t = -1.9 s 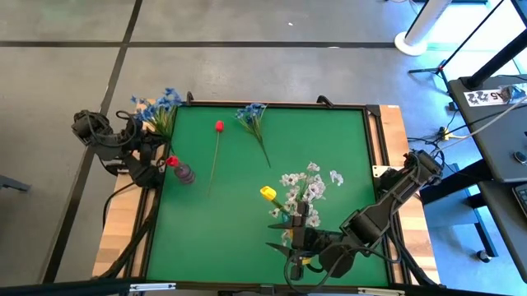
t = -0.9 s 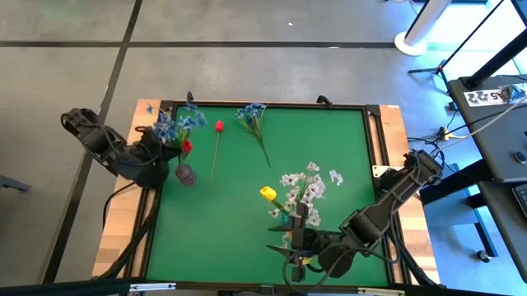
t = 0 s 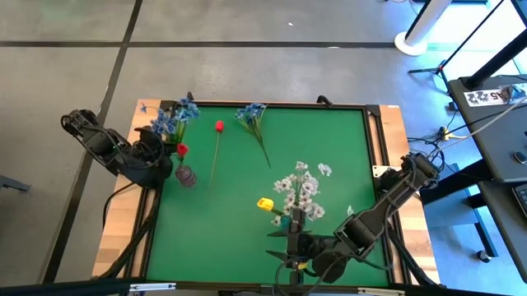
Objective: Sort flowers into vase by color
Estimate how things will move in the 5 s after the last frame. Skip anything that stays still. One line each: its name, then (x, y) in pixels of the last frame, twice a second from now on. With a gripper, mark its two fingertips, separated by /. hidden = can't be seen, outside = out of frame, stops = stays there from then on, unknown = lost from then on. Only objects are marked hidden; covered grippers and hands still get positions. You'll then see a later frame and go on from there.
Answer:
blue flower bunch: (174, 128) (180, 140) (186, 152) (184, 157) stops
robot's left gripper: (180, 146)/(181, 147) (184, 155)/(185, 156) (174, 167)/(176, 175) (163, 155)/(164, 162) (169, 118)/(173, 123) (183, 120)/(190, 123) (199, 113)/(206, 116) (204, 123)/(214, 127) (209, 133)/(218, 136) (214, 136)/(223, 140) (222, 140)/(222, 140)
robot's right gripper: (266, 250)/(267, 235) (266, 250)/(267, 235) (266, 250)/(267, 235) (265, 250)/(266, 235) (263, 252)/(264, 235) (263, 249)/(264, 231) (266, 247)/(266, 230) (268, 248)/(269, 232) (273, 254)/(273, 237) (281, 262)/(280, 245) (281, 261)/(280, 245)

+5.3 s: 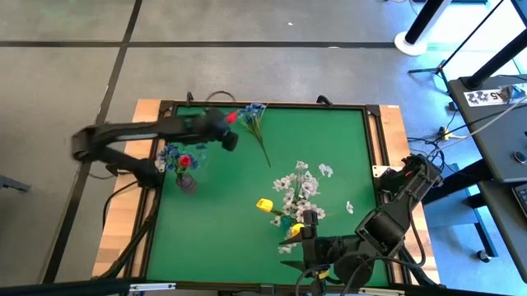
blue flower bunch: (181, 160) (180, 160) (179, 161) (178, 162) (176, 164) stops
red tulip: (184, 169) (184, 169) (183, 171) (182, 174) (180, 176) (176, 179) stops
red tulip: (217, 137) (189, 137) (178, 143) (179, 152) (179, 161) (174, 165) (173, 166) (172, 167) (177, 169) stops
robot's left gripper: (226, 129)/(226, 129) (195, 126)/(195, 127) (168, 137)/(168, 137) (172, 143)/(172, 144) (185, 163)/(185, 164) (173, 157)/(171, 162) (160, 140)/(157, 146) (175, 162)/(172, 169) (171, 167)/(169, 172) (158, 165)/(157, 170) (164, 141)/(162, 148)
robot's right gripper: (281, 262)/(280, 245) (280, 259)/(279, 242) (278, 257)/(278, 240) (277, 257)/(278, 240) (277, 257)/(278, 240) (275, 252)/(276, 236) (266, 240)/(268, 222) (267, 242)/(268, 223) (268, 242)/(269, 224) (267, 242)/(269, 224) (263, 233)/(266, 215)

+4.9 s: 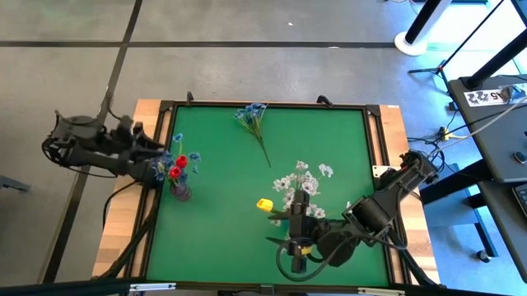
blue flower bunch: (254, 127) (254, 127) (254, 127) (254, 127) (254, 127) (254, 127) (254, 127) (254, 127) (253, 127) (228, 124) (195, 131)
robot's left gripper: (164, 149)/(163, 155) (175, 145)/(170, 154) (200, 162)/(197, 171) (195, 159)/(191, 168) (181, 151)/(176, 161) (180, 155)/(176, 163) (182, 158)/(179, 167) (185, 159)/(181, 167) (185, 158)/(181, 166) (181, 152)/(177, 161) (173, 145)/(168, 155)
robot's right gripper: (266, 237)/(268, 218) (254, 216)/(258, 198) (254, 208)/(259, 190) (255, 195)/(261, 178) (250, 143)/(258, 131) (249, 108)/(259, 103) (245, 131)/(255, 126) (253, 144)/(262, 139) (256, 150)/(261, 147) (247, 137)/(248, 137) (220, 153)/(220, 153)

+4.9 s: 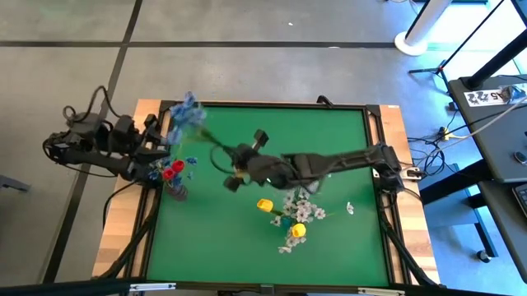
blue flower bunch: (196, 128) (190, 143) (185, 158) (183, 160) (173, 172) (168, 223) (161, 231) (161, 216) (167, 209) (166, 208) (174, 197)
robot's left gripper: (174, 145)/(170, 155) (194, 158)/(184, 174) (209, 171)/(200, 187) (212, 173)/(211, 174) (177, 194)/(175, 195) (174, 237)/(173, 238) (164, 230)/(163, 232) (169, 211)/(169, 212) (168, 200)/(168, 201) (169, 199)/(168, 199) (174, 191)/(173, 192)
robot's right gripper: (225, 145)/(226, 145) (208, 180)/(209, 179) (209, 177)/(210, 176) (211, 177)/(212, 175) (222, 211)/(229, 188) (235, 212)/(244, 190) (238, 211)/(247, 190) stops

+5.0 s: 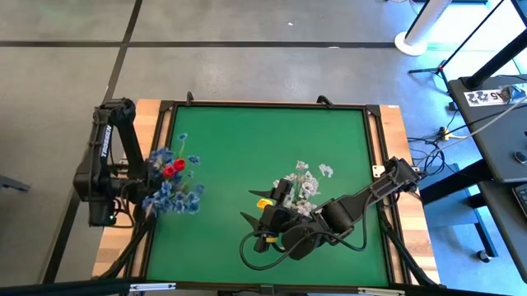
blue flower bunch: (172, 166) (175, 160) (175, 155) (175, 151) (173, 153) (170, 155) (171, 156) (176, 156) (181, 156) (191, 159) (195, 162)
red tulip: (172, 178) (180, 167) (182, 162) (184, 157) (183, 158) (182, 160) (183, 160) (188, 160) (193, 160) (200, 164) (204, 167)
purple glass vase: (178, 189) (179, 184) (181, 180) (182, 177) (183, 179) (184, 180) (185, 181) (189, 181) (194, 181) (201, 185) (204, 187)
red tulip: (179, 173) (184, 164) (184, 158) (184, 152) (184, 152) (184, 151) (185, 151) (190, 151) (195, 151) (202, 154) (207, 158)
blue flower bunch: (174, 197) (179, 174) (182, 164) (184, 153) (187, 158) (190, 164) (192, 169) (191, 162) (190, 155) (194, 165) (199, 173)
robot's left gripper: (174, 191)/(173, 192) (178, 178)/(178, 179) (182, 167)/(182, 168) (184, 164)/(184, 165) (185, 157)/(186, 158) (188, 172)/(188, 173) (187, 174)/(187, 175) (189, 166)/(190, 167) (195, 167)/(195, 168) (201, 174)/(201, 174) (203, 178)/(204, 186)
robot's right gripper: (241, 211)/(250, 191) (242, 213)/(250, 193) (244, 214)/(252, 194) (244, 215)/(252, 195) (245, 217)/(253, 197) (246, 216)/(253, 197) (247, 219)/(254, 199) (249, 226)/(256, 206) stops

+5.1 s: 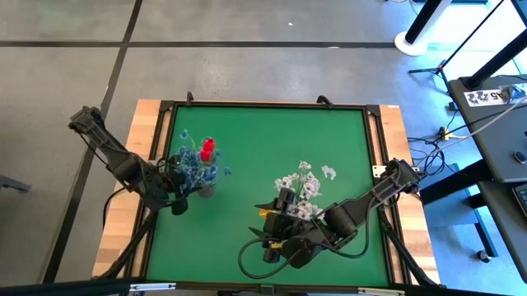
blue flower bunch: (195, 162) (196, 162) (196, 162) (196, 162) (196, 162) (199, 166) (202, 171) (204, 173) (204, 172) stops
red tulip: (205, 168) (206, 167) (206, 167) (206, 167) (206, 167) (208, 171) (211, 176) stops
red tulip: (207, 159) (208, 159) (208, 159) (208, 159) (208, 159) (210, 163) (212, 167) stops
blue flower bunch: (200, 174) (201, 174) (201, 174) (201, 174) (201, 174) (204, 178) (207, 183) (209, 185) (209, 182) stops
robot's left gripper: (201, 179)/(202, 188) (177, 171)/(178, 181) (168, 148)/(168, 155) (173, 152)/(172, 157) (177, 151)/(177, 154) (179, 140)/(179, 140) (195, 161)/(195, 161) (197, 170)/(197, 170) (192, 173)/(192, 173) (165, 209)/(165, 209) (195, 195)/(195, 195)
robot's right gripper: (250, 227)/(256, 207) (239, 218)/(244, 198) (241, 189)/(246, 167) (278, 159)/(285, 141) (305, 127)/(310, 114) (336, 135)/(338, 121) (332, 149)/(333, 135) (321, 147)/(325, 135) (319, 141)/(324, 130) (318, 147)/(322, 135) (318, 148)/(321, 136)

